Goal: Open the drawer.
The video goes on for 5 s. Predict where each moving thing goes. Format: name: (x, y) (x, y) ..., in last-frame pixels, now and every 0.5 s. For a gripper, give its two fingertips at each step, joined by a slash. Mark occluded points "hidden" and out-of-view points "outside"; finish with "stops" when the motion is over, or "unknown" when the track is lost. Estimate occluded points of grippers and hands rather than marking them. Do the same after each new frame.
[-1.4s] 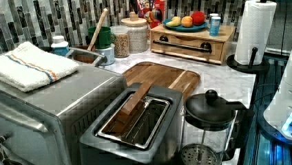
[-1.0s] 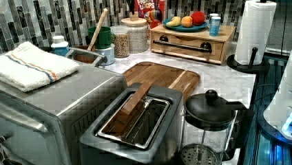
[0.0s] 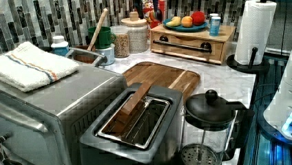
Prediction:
wooden drawer with black handle: (191, 43) (191, 43) (191, 43) (191, 43) (191, 43) (191, 43) (191, 43) (191, 43) (190, 43) (188, 45) (185, 48)
robot gripper: (142, 19)/(156, 13) (148, 27)/(158, 19) (165, 39)/(172, 29) (169, 39)/(175, 30) (172, 39)/(178, 31) (169, 50)/(175, 40) (168, 51)/(174, 42) (169, 54)/(175, 45) (167, 58)/(174, 47) (160, 60)/(170, 51) (153, 65)/(164, 56)

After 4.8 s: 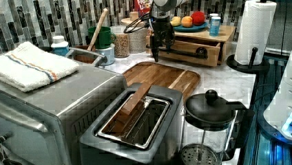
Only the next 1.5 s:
wooden drawer with black handle: (187, 46) (182, 50) (178, 54) (178, 54)
robot gripper: (156, 62)/(168, 53) (149, 70)/(160, 60) (142, 75)/(156, 65) (142, 75)/(156, 65)

